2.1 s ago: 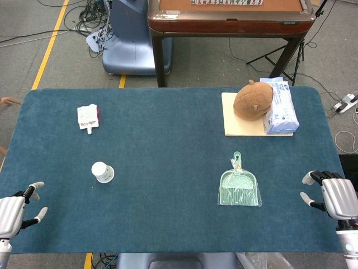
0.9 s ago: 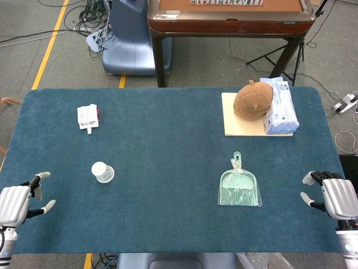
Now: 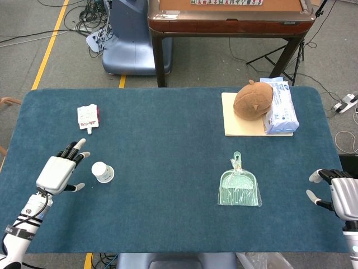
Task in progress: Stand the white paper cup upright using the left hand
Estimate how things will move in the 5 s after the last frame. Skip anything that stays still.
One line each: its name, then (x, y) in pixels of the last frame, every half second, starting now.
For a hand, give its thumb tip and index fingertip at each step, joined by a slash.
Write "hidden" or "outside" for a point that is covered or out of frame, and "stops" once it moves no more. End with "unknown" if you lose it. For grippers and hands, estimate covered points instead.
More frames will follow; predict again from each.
left robot hand: (84, 184)/(89, 154) (89, 183)/(99, 153) (91, 182)/(104, 155) (93, 181)/(106, 157) (94, 180)/(105, 159) (95, 179)/(104, 160) (96, 180)/(105, 161) (97, 182)/(100, 161) (99, 183)/(95, 166) (98, 183)/(93, 165) (95, 186)/(90, 160)

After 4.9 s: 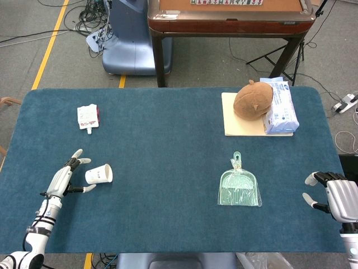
white paper cup: (100, 175) (100, 175) (100, 175) (100, 175) (100, 175) (100, 175) (100, 175) (100, 175) (101, 172) (98, 166) (90, 165)
left robot hand: (95, 186)/(90, 160) (95, 186)/(89, 157) (97, 187)/(96, 158) (92, 186)/(97, 154) (93, 187)/(101, 156) (97, 186)/(104, 157) (98, 186)/(103, 160) (102, 184)/(105, 162) (102, 180)/(102, 161) (98, 174)/(94, 156) (91, 171)/(85, 155)

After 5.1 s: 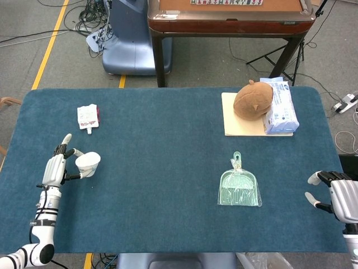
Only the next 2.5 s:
white paper cup: (88, 164) (86, 168) (85, 171) (82, 172) (78, 174) (78, 174)
left robot hand: (90, 171)/(83, 155) (88, 175)/(82, 159) (87, 179)/(80, 161) (86, 180)/(76, 157) (78, 184)/(67, 155) (63, 194)/(53, 162)

